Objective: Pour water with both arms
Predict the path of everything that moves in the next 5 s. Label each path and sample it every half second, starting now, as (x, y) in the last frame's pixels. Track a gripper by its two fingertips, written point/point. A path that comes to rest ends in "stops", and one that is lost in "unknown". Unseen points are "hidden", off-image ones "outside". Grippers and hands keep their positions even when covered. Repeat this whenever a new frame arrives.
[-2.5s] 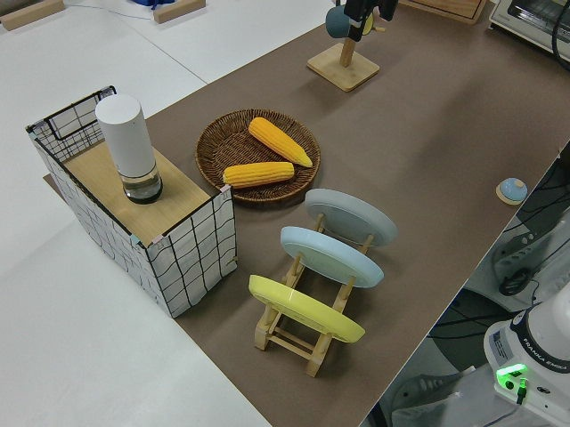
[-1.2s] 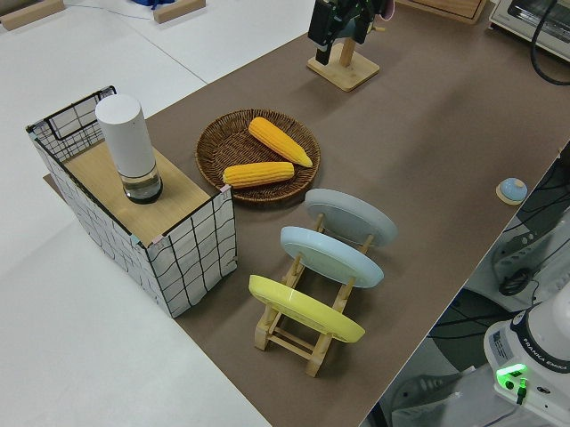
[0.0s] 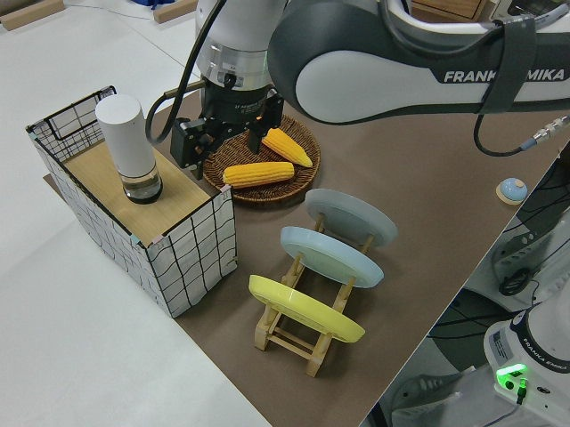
robot's left gripper: (250, 151)/(198, 175) (213, 159)/(160, 188) (182, 133)/(129, 163) (161, 130)/(109, 160) (153, 138)/(103, 167) (157, 139)/(110, 168) (156, 141)/(110, 170) (146, 148)/(114, 168) stops
robot's right gripper: outside outside outside outside/(386, 2) outside outside outside stops

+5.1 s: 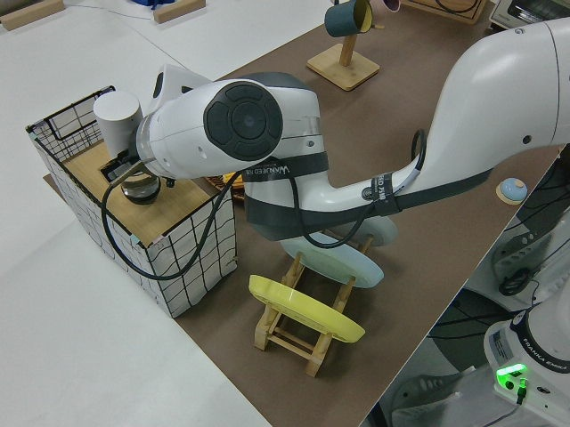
white bottle with clear base: (128, 147) (128, 136) (127, 126) (129, 121) (130, 116) (135, 108) (157, 87) (183, 62) (212, 40) (265, 38) (298, 49)
robot's left gripper: (143, 147)/(112, 167) (141, 139)/(108, 159) (145, 129)/(111, 148) (145, 123)/(111, 143) (147, 119)/(114, 139) (153, 113)/(119, 134) (164, 98)/(131, 119) (186, 70)/(155, 91) (226, 40)/(199, 61) (280, 38)/(258, 59) (320, 58)/(299, 79)

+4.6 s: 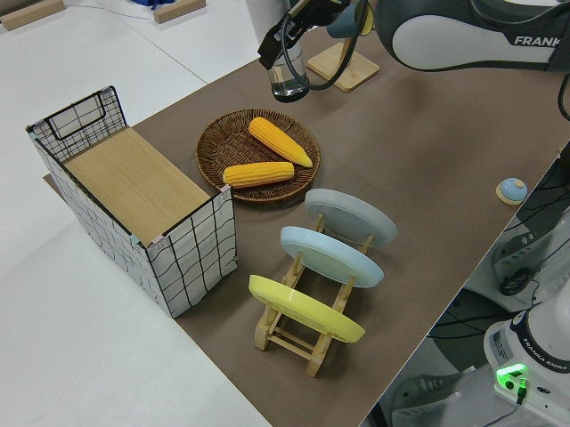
white bottle with clear base: (276, 37) (303, 52) (325, 61) (338, 61) (348, 62) (357, 63) (361, 79) (364, 96) (367, 109) (369, 113) (375, 115)
pink mug: hidden hidden (432, 22) (415, 59) (398, 91) (381, 122) (377, 134) (373, 143) stops
robot's left gripper: (289, 42)/(267, 63) (325, 61)/(305, 82) (330, 67)/(311, 88) (341, 68)/(323, 87) (366, 61)/(348, 79) (365, 68)/(349, 86) (366, 88)/(349, 105) (372, 101)/(354, 119) (375, 113)/(357, 131) (378, 118)/(360, 135) (382, 118)/(364, 134)
robot's right gripper: outside outside (459, 12)/(457, 12) (437, 49)/(435, 49) (410, 97)/(408, 96) (399, 121)/(397, 120) (394, 136)/(393, 136) (395, 139)/(386, 138) (407, 137)/(377, 133) (418, 119)/(385, 116) (433, 72)/(404, 76)

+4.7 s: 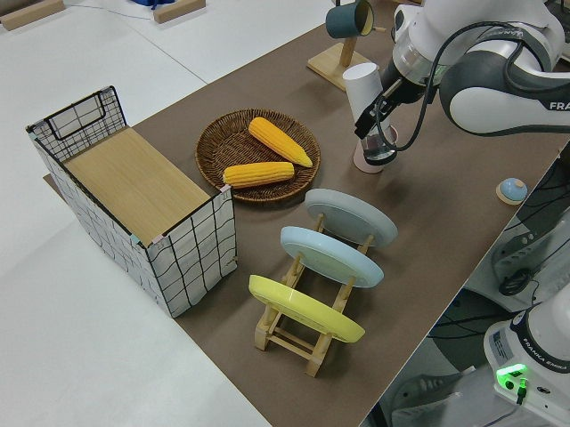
white bottle with clear base: (370, 114) (378, 116) (387, 119) (399, 124) (410, 130) (415, 135) (413, 140) (411, 145) (410, 148) (412, 147) (415, 146)
robot's left gripper: (378, 118)/(360, 135) (387, 119)/(368, 135) (395, 124)/(377, 138) (410, 124)/(391, 136) (421, 132)/(402, 143) (424, 143)/(405, 155) (426, 155)/(407, 167) (417, 153)/(399, 165) (419, 152)/(400, 163) (422, 153)/(403, 165) (424, 151)/(405, 163)
robot's right gripper: (425, 102)/(392, 101) (436, 57)/(412, 65) outside/(440, 15) outside outside outside outside outside outside outside outside

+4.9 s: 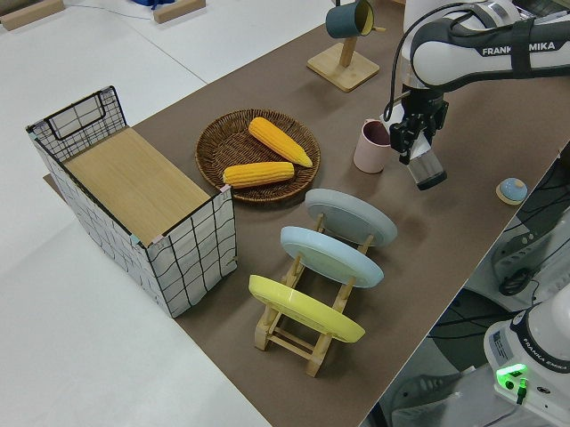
white bottle with clear base: (414, 147) (416, 143) (416, 142) (417, 141) (415, 141) (413, 141) (408, 139) (393, 130) (378, 121) (356, 103) (304, 72)
robot's left gripper: (424, 151)/(405, 163) (425, 149)/(406, 161) (426, 146)/(407, 158) (426, 146)/(408, 158) (428, 145)/(409, 156) (420, 146)/(401, 157) (420, 146)/(401, 158) (420, 145)/(402, 157) (398, 136)/(381, 151) (364, 108)/(349, 125) (315, 73)/(300, 93)

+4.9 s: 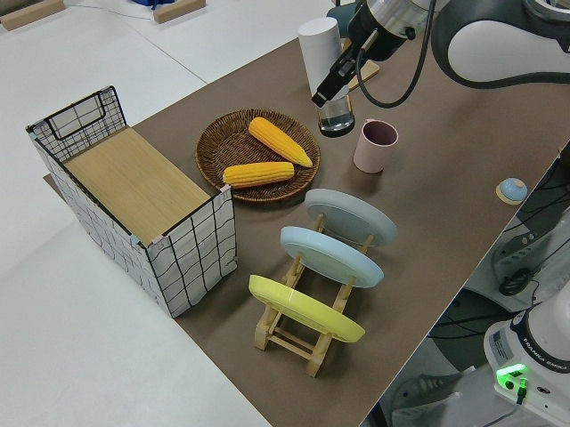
white bottle with clear base: (327, 77) (241, 59) (181, 62) (161, 94) (141, 127) (134, 143) (135, 149) (136, 155) stops
robot's left gripper: (329, 81)/(314, 100) (254, 52)/(236, 73) (171, 70)/(145, 94) (136, 103)/(103, 124) (153, 127)/(120, 147) (150, 153)/(118, 173) (151, 155)/(119, 175) (158, 150)/(110, 179) (160, 149)/(112, 180) (186, 138)/(139, 170) (224, 129)/(178, 162)

